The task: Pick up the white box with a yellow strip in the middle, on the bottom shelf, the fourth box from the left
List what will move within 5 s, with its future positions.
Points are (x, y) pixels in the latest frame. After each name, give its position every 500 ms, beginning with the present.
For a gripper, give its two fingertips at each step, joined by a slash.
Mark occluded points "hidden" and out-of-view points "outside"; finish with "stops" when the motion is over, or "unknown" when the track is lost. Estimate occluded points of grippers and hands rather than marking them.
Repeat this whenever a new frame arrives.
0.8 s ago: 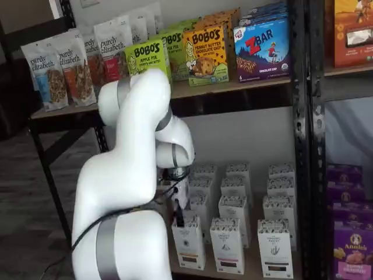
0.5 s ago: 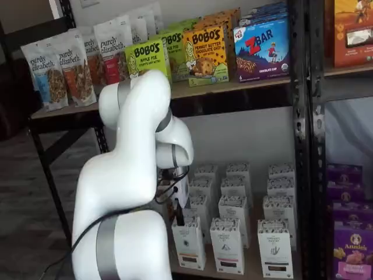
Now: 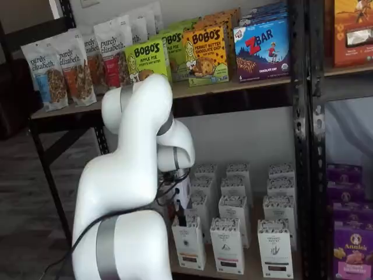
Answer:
gripper: (183, 220)/(188, 204) (185, 221)/(190, 206) (185, 224)/(190, 209) (187, 229)/(192, 214) (188, 231)/(193, 215) (189, 232)/(193, 216) (189, 231)/(193, 218) (188, 230)/(192, 219) (188, 230)/(191, 221) (188, 233)/(191, 223) (187, 234)/(190, 225)

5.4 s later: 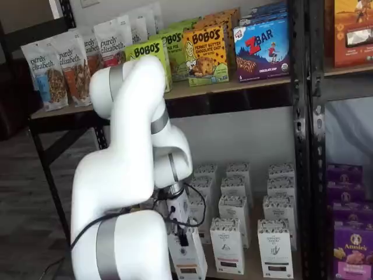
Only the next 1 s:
white box with yellow strip: (186, 252) (185, 248) (183, 243)
gripper: (184, 238)/(187, 228) (180, 236)/(183, 226) (179, 227)/(182, 217)

